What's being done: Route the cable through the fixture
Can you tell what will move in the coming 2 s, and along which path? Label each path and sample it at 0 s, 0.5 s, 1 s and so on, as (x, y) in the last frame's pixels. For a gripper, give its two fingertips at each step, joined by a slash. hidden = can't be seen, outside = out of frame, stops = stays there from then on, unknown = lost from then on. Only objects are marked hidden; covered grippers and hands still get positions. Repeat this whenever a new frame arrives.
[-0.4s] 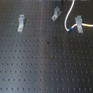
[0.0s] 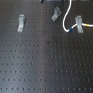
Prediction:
white cable with colored tape: (65, 30) (65, 30) (65, 29) (64, 28) (64, 27)
robot gripper: outside outside (58, 2)/(59, 1) (53, 3)/(54, 2) (53, 3)/(54, 2)

